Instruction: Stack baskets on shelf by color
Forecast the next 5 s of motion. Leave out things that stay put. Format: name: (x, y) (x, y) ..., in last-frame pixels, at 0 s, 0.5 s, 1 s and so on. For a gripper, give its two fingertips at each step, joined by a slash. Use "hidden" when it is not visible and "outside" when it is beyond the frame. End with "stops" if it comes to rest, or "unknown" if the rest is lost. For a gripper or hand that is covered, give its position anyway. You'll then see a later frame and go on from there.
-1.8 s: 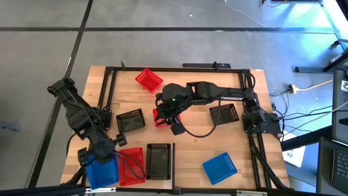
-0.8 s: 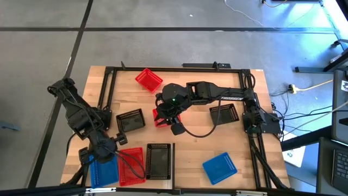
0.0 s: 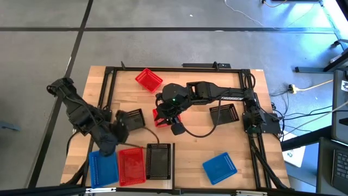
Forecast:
red plastic basket: (166, 116) (166, 116) (166, 116) (166, 116) (166, 116) (167, 116) (167, 116) (167, 114) (163, 104) (159, 100) (157, 100)
robot's left gripper: (129, 134)/(128, 138) (125, 118)/(126, 122) (128, 112)/(130, 116) (129, 110)/(131, 113) (129, 109)/(131, 112) (129, 109)/(131, 112) (129, 109)/(131, 112) (130, 109)/(132, 112) (136, 101)/(138, 105) (142, 96)/(143, 100) (146, 93)/(146, 96)
robot's right gripper: (157, 125)/(155, 121) (155, 125)/(153, 121) (168, 112)/(168, 108) (177, 107)/(176, 103) (170, 105)/(169, 102) (172, 107)/(171, 104) (172, 109)/(171, 106) (171, 107)/(171, 106) (168, 93)/(168, 93) (163, 90)/(163, 90) (162, 91)/(162, 91)

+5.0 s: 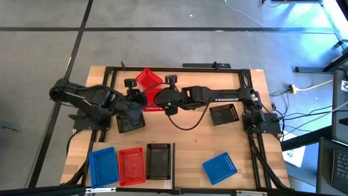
red plastic basket: (157, 100) (159, 101) (159, 103) (157, 105) (152, 105) (146, 106) (135, 118) (120, 136) (116, 154) (120, 163) (127, 164)
robot's left gripper: (146, 93)/(146, 96) (147, 89)/(147, 93) (149, 93)/(149, 93) (146, 96)/(146, 96) (139, 97)/(139, 97) (136, 99)/(136, 99) (122, 114)/(122, 114) (117, 125)/(117, 125) (123, 136)/(123, 136) (132, 147)/(132, 147) (134, 151)/(134, 151)
robot's right gripper: (162, 91)/(162, 91) (162, 92)/(162, 92) (162, 93)/(162, 93) (162, 95)/(162, 92) (163, 96)/(163, 93) (161, 115)/(160, 112) (161, 119)/(161, 115) (160, 117)/(159, 113) (160, 114)/(159, 110) stops

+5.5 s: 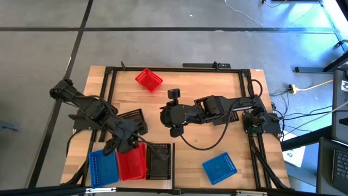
robot's left gripper: (139, 147)/(137, 148) (139, 146)/(138, 147) (131, 116)/(130, 118) (120, 106)/(119, 108) (119, 106)/(119, 108) (117, 112)/(116, 114) (111, 121)/(110, 123) (115, 115)/(114, 117) (122, 113)/(121, 115) (127, 111)/(126, 113) (128, 108)/(128, 110)
robot's right gripper: (161, 112)/(160, 108) (159, 116)/(159, 112) (155, 130)/(154, 127) (143, 141)/(143, 140) (140, 152)/(140, 152) (140, 154)/(140, 154) (144, 135)/(144, 135) (184, 104)/(184, 104) (203, 101)/(203, 101) (216, 107)/(217, 107) (210, 111)/(213, 110)

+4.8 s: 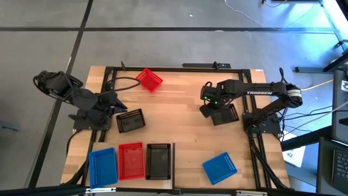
black plastic basket: (224, 114) (224, 114) (224, 114) (222, 115) (221, 116) (221, 114) (218, 108) (206, 100) (192, 97) (182, 84) (176, 75)
robot's left gripper: (128, 109)/(128, 111) (129, 108)/(129, 109) (129, 108)/(129, 109) (129, 108)/(129, 109) (129, 108)/(129, 109) (129, 108)/(129, 109) (129, 108)/(128, 109) (128, 109)/(128, 111) (128, 110)/(128, 112) (144, 90)/(145, 92) (158, 87)/(158, 89)
robot's right gripper: (211, 110)/(213, 109) (211, 114)/(213, 113) (212, 115)/(214, 114) (208, 114)/(210, 113) (207, 113)/(209, 112) (206, 115)/(209, 114) (209, 113)/(209, 113) (196, 110)/(196, 110) (186, 114)/(186, 114) (181, 96)/(181, 96) (179, 91)/(179, 91)

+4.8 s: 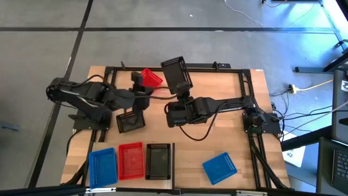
black plastic basket: (177, 75) (174, 76) (173, 75) (172, 75) (172, 75) (172, 75) (172, 75) (171, 76) (169, 77) (166, 78) (162, 80)
robot's left gripper: (154, 88)/(154, 90) (162, 82)/(161, 83) (163, 80)/(163, 81) (161, 80)/(160, 82) (159, 80)/(158, 82) (160, 78)/(160, 79) (161, 78)/(161, 80) (161, 79)/(161, 80) (160, 83)/(160, 83) (157, 83)/(157, 83) (153, 82)/(153, 82)
robot's right gripper: (179, 91)/(179, 91) (178, 91)/(178, 91) (178, 90)/(178, 90) (178, 90)/(178, 90) (177, 90)/(177, 90) (176, 90)/(176, 90) (176, 90)/(176, 90) (175, 90)/(175, 90) (174, 92)/(174, 92) (174, 94)/(173, 91) (176, 102)/(174, 99)

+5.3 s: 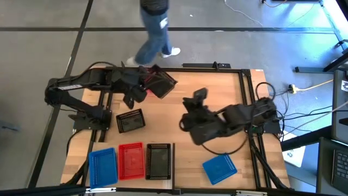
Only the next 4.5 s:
black plastic basket: (160, 82) (160, 110) (157, 150) (158, 160) stops
robot's left gripper: (150, 86)/(150, 86) (149, 111)/(149, 111) (145, 146)/(145, 146) (146, 157)/(146, 157) (149, 157)/(148, 158) (151, 154)/(150, 155) (151, 130)/(150, 132) (137, 90)/(138, 91) (134, 86)/(134, 87) (133, 83)/(134, 85)
robot's right gripper: (183, 101)/(184, 98) (197, 99)/(198, 94) (199, 97)/(201, 93) (199, 97)/(201, 93) (199, 97)/(201, 92) (199, 97)/(201, 93) (199, 90)/(201, 86) (202, 88)/(204, 84) (217, 110)/(218, 107) (213, 137)/(212, 133)

